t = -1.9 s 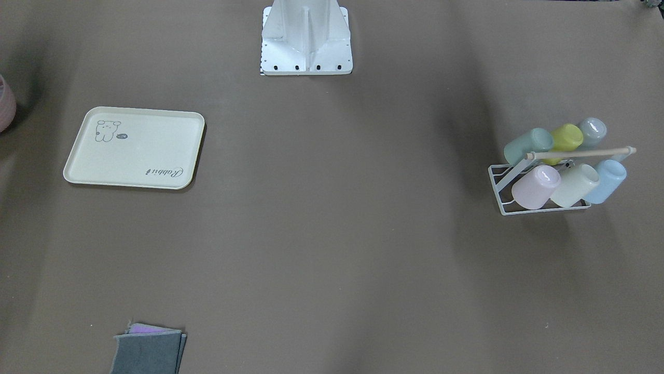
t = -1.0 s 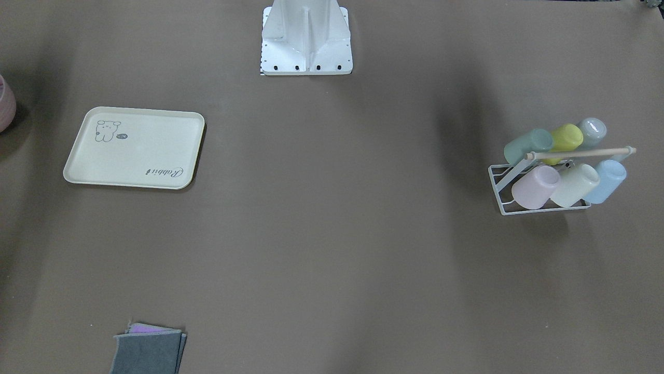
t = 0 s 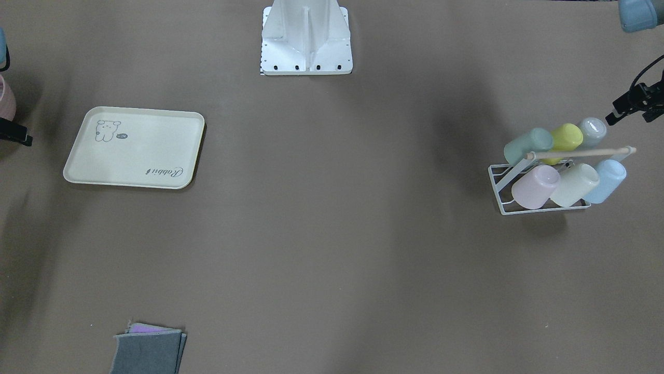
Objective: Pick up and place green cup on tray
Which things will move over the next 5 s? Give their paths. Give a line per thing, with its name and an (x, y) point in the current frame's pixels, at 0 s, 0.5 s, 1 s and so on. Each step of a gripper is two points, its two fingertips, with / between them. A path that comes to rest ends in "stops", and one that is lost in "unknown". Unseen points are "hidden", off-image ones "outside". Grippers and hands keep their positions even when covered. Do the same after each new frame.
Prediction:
robot's left gripper: (644, 119)/(609, 122) (624, 120)/(588, 120) (579, 110)/(540, 109) (532, 93)/(495, 93) (504, 85)/(466, 82) (489, 80)/(455, 73) (489, 84)/(464, 70) (481, 82)/(469, 65) (481, 83)/(484, 65) (478, 87)/(495, 71) (474, 91)/(501, 78)
robot's right gripper: (32, 142)/outside (56, 145)/(17, 145) (68, 149)/(29, 149) (70, 147)/(34, 146) (79, 148)/(47, 149) (83, 146)/(58, 147) (84, 146)/(61, 147) (82, 147)/(62, 147) (81, 147)/(64, 148) stops

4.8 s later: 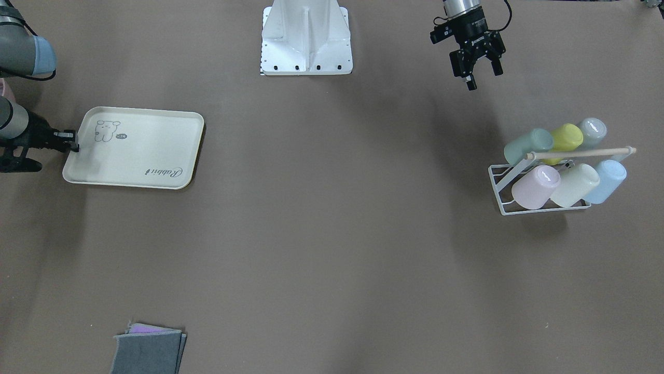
cream rabbit tray: (135, 148) (133, 146) (131, 144) (131, 144) (133, 143) (134, 142) (136, 133) (147, 127) (182, 131) (232, 141) (270, 145)
robot's left gripper: (475, 90)/(499, 76) (476, 94)/(505, 82) (488, 98)/(518, 86) (496, 103)/(525, 92) (497, 104)/(525, 94) (496, 105)/(525, 95) (494, 108)/(522, 99) (503, 115)/(530, 105) (506, 126)/(533, 116) (507, 132)/(533, 123) (509, 134)/(535, 125)
robot's right gripper: (79, 149)/(67, 149) (77, 149)/(70, 149) (75, 149)/(72, 149) (75, 149)/(73, 149) (74, 146)/(72, 146) (74, 140)/(72, 140) (74, 132)/(72, 133) (82, 127)/(80, 128) (114, 138)/(113, 139) (171, 149)/(169, 150) (210, 158)/(209, 159)

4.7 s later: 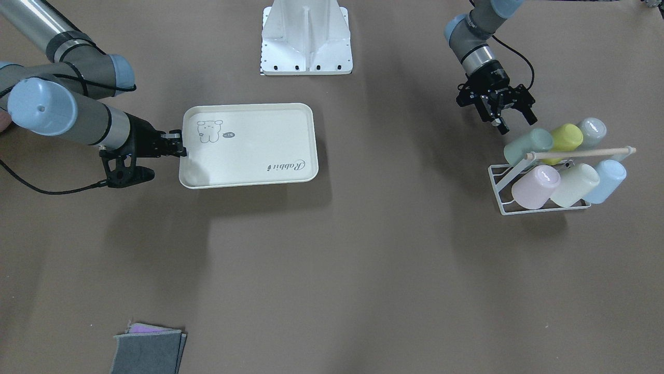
cream rabbit tray: (249, 144) (280, 145) (312, 145) (336, 147) (346, 149) (348, 151) (350, 153) (346, 151) stops
robot's left gripper: (507, 133)/(534, 124) (510, 135)/(536, 126) (507, 138)/(532, 127) (514, 140)/(538, 127) (526, 144)/(548, 130) (523, 146)/(545, 133) (519, 147)/(540, 134) (520, 146)/(539, 131) (523, 145)/(541, 130) (525, 146)/(542, 132) (518, 148)/(536, 134)
robot's right gripper: (186, 153)/(184, 153) (222, 157)/(220, 157) (255, 153)/(254, 154) (278, 155)/(276, 155) (285, 155)/(284, 155) (287, 155)/(286, 155) (290, 151)/(288, 152) (286, 151)/(284, 151) (289, 155)/(269, 158) (258, 169)/(225, 174) (201, 180)/(167, 189)

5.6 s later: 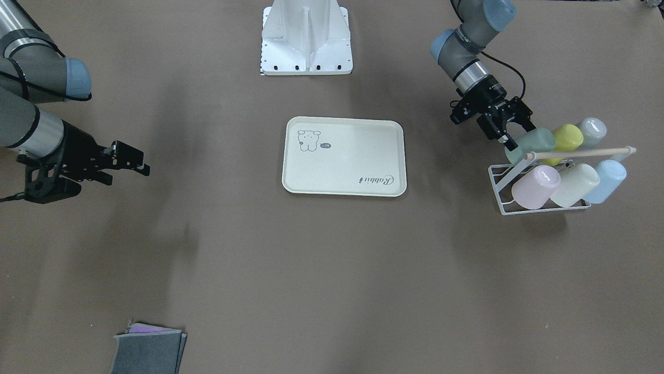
robot's left gripper: (516, 149)/(536, 136) (520, 149)/(541, 134) (523, 150)/(544, 135) (523, 150)/(544, 135) (524, 151)/(545, 136) (529, 153)/(549, 137) stops
robot's right gripper: (144, 172)/(110, 181) (101, 174)/(67, 182) (61, 170)/(26, 178) (6, 171)/outside outside outside outside outside stops

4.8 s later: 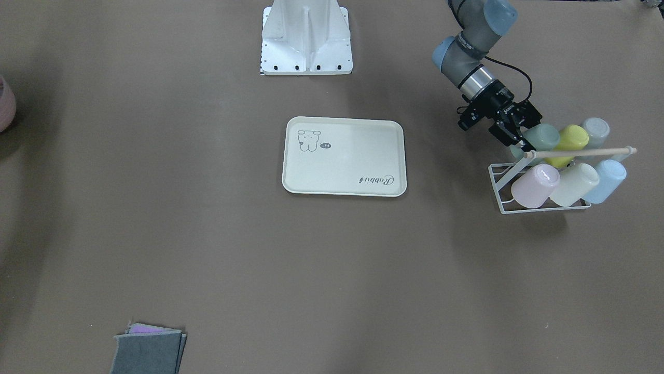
green cup: (535, 141) (537, 140) (536, 140) (534, 140) (536, 140) (540, 138) (543, 136) (547, 134) (553, 130) stops
robot's left gripper: (533, 153)/(547, 140) (535, 151)/(549, 137) (535, 150)/(549, 137) (532, 152)/(546, 138) (533, 152)/(547, 139) (537, 150)/(552, 137) (541, 148)/(556, 134) (547, 143)/(561, 128) (557, 138)/(571, 122) (560, 136)/(573, 120) (555, 137)/(567, 123)

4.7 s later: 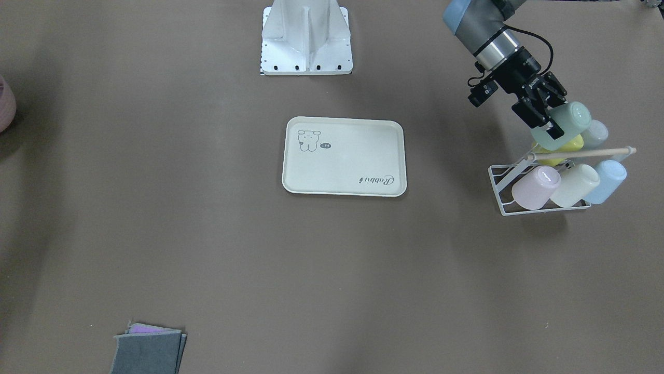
green cup: (561, 126) (553, 129) (545, 132) (524, 135) (494, 136) (463, 137) (432, 139) (408, 140) (397, 140) (386, 140) (374, 140)
robot's left gripper: (560, 136)/(572, 121) (552, 138)/(562, 125) (544, 140)/(551, 132) (536, 140)/(533, 136) (511, 143)/(501, 142) (481, 141)/(458, 143) (447, 143)/(420, 143) (421, 147)/(394, 145) (411, 148)/(384, 145) (399, 151)/(371, 148) (389, 149)/(362, 147)

